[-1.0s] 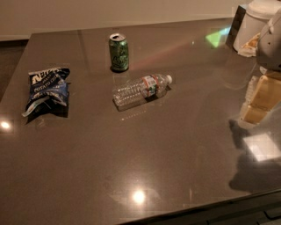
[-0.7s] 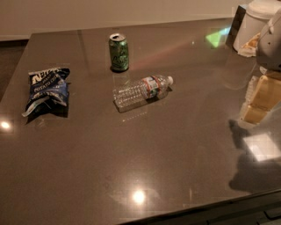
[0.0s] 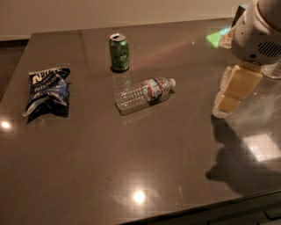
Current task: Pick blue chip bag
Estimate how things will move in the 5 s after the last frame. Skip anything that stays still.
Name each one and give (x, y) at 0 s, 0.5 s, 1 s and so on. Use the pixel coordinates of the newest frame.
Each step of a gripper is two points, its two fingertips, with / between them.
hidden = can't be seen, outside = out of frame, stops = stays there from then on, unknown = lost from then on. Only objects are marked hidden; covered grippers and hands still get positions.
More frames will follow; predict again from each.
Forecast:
robot gripper: (220, 115)/(226, 87) (188, 108)/(193, 82) (155, 105)/(161, 80) (130, 107)/(135, 83) (107, 110)/(112, 87) (94, 113)/(100, 88) (94, 113)/(100, 89) (84, 113)/(89, 90) (71, 115)/(76, 91) (65, 115)/(69, 91) (61, 115)/(66, 91)

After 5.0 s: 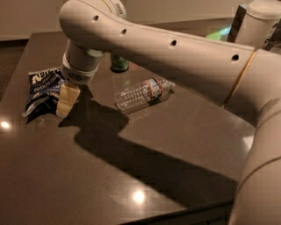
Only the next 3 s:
blue chip bag: (47, 91) (47, 91) (46, 91) (44, 91) (45, 89) (44, 84) (40, 77)
robot gripper: (61, 115)/(66, 91) (57, 113)/(62, 89) (54, 108)/(59, 90) (54, 101)/(57, 92) (54, 94)/(56, 88) (52, 86)/(53, 81) (46, 76)/(47, 71)

